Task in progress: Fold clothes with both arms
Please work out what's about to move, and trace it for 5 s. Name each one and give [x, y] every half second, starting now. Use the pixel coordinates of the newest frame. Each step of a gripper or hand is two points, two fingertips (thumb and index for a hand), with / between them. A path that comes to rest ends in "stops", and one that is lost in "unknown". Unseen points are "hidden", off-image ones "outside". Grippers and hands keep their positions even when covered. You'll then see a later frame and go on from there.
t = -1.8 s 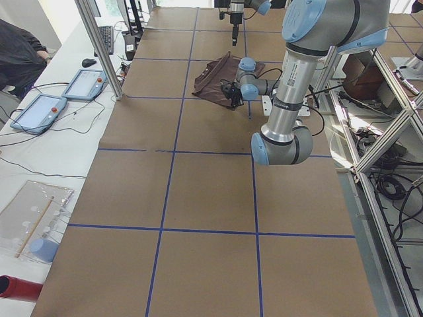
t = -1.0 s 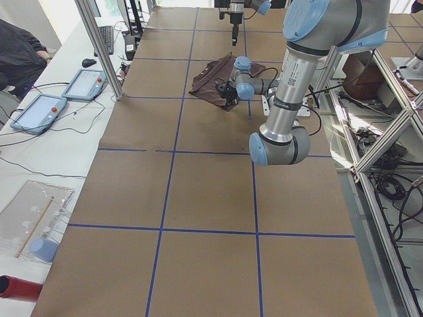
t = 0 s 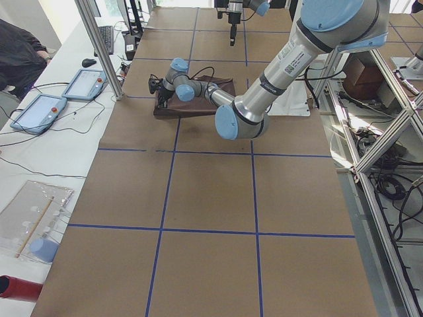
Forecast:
robot's left gripper: [159, 109]/[159, 109] [152, 109]/[152, 104] [151, 110]/[151, 98] [162, 108]/[163, 96] [174, 104]/[175, 91] [176, 106]/[177, 93] stops
robot's right gripper: [232, 47]/[233, 44] [230, 48]/[231, 46] [226, 51]/[228, 48] [218, 64]/[220, 59] [218, 81]/[219, 72] [223, 87]/[222, 77] [224, 87]/[223, 76] [224, 86]/[223, 75] [223, 85]/[222, 74] [221, 82]/[220, 71] [219, 71]/[217, 60]

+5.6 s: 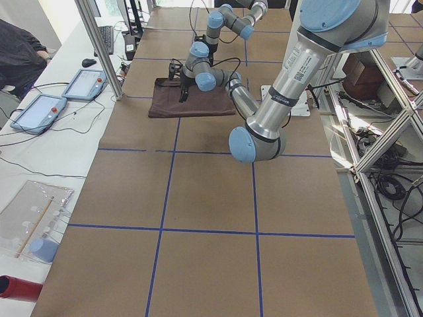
robot's left gripper: [181, 102]/[181, 89] [182, 97]/[183, 84] [183, 87]/[185, 73] [185, 84]/[187, 70] [186, 85]/[188, 71] [187, 85]/[188, 70] [197, 88]/[197, 74] [226, 103]/[220, 90] [239, 113]/[231, 103] stops
robot's right gripper: [209, 70]/[208, 60] [202, 78]/[201, 68] [199, 81]/[198, 71] [197, 85]/[195, 75] [194, 82]/[192, 72] [187, 70]/[186, 60] [185, 63]/[184, 55] [197, 59]/[196, 52] [204, 59]/[204, 52] stops

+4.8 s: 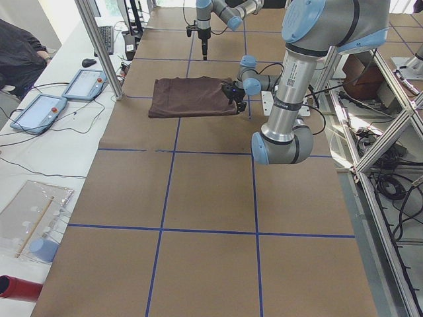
robot's left gripper: [237, 114]/[230, 105] [236, 115]/[230, 106] [235, 116]/[229, 108] [235, 116]/[230, 109] [234, 114]/[232, 111] [233, 110]/[233, 110] [233, 107]/[233, 107] stops
robot's right gripper: [206, 60]/[206, 54] [206, 61]/[206, 54] [206, 61]/[206, 54] [206, 61]/[206, 54] [206, 60]/[206, 54] [206, 60]/[206, 54] [210, 65]/[214, 58] [218, 75]/[225, 69] [222, 81]/[230, 75] stops

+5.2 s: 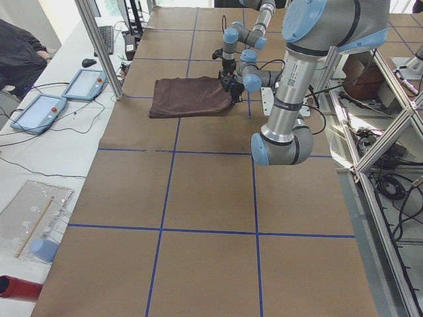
dark brown shirt: [192, 97] [192, 97] [192, 97] [192, 97] [192, 97] [193, 97] [194, 97] [196, 98] [200, 98] [205, 99] [199, 100]
robot's left gripper: [232, 105]/[232, 105] [232, 105]/[232, 105] [232, 105]/[232, 105] [232, 105]/[231, 105] [232, 105]/[231, 105] [232, 105]/[231, 105] [232, 105]/[231, 105] [233, 104]/[233, 104] [246, 101]/[246, 101] [244, 97]/[244, 97] [228, 96]/[228, 95]
robot's right gripper: [224, 84]/[232, 78] [225, 85]/[232, 78] [225, 85]/[233, 79] [225, 85]/[232, 79] [225, 85]/[231, 80] [225, 84]/[228, 81] [226, 83]/[226, 83] [226, 81]/[227, 81] [234, 77]/[234, 76] [228, 75]/[229, 74] [211, 76]/[211, 75]

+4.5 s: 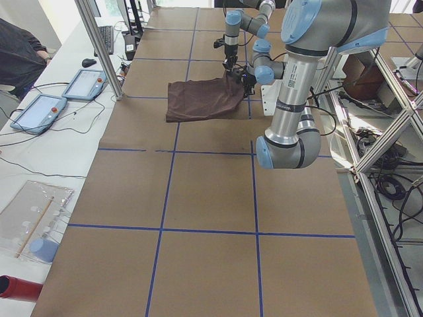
dark brown shirt: [205, 99] [199, 100] [194, 101] [190, 101] [186, 101] [180, 97] stops
thin stick with green handle: hidden hidden hidden hidden [27, 24] [37, 26] [40, 27] [41, 28] [46, 34] [51, 39] [50, 35]
human hand on the left: outside outside outside outside [28, 42]/[32, 45] [32, 45]/[36, 48] [33, 47]/[37, 50] [33, 47]/[37, 50] [35, 48]/[39, 52] stops
robot's left gripper: [243, 97]/[243, 97] [228, 96]/[228, 95] [213, 98]/[213, 97] [198, 95]/[198, 95] [187, 100]/[187, 99] [156, 114]/[155, 109] [148, 118]/[146, 106] [150, 123]/[152, 109] [131, 154]/[144, 141] [123, 202]/[143, 188] [145, 227]/[163, 209]
robot's right gripper: [228, 75]/[228, 74] [210, 76]/[211, 76] [195, 78]/[196, 78] [188, 76]/[189, 75] [181, 78]/[181, 78] [165, 72]/[167, 71] [155, 65]/[164, 61] [156, 43]/[164, 38] [175, 19]/[178, 13] [201, 1]/outside outside

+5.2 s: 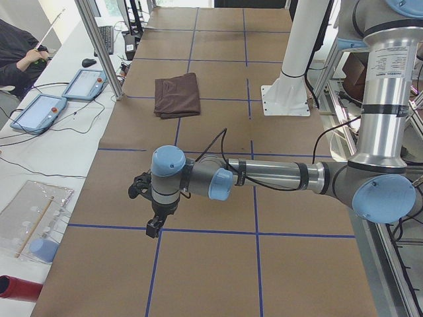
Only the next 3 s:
thin stick with green handle: [48, 32] [48, 38] [48, 44] [48, 50] stops
robot's left gripper: [155, 234]/[170, 214] [169, 225]/[178, 203] [176, 224]/[182, 201] stops

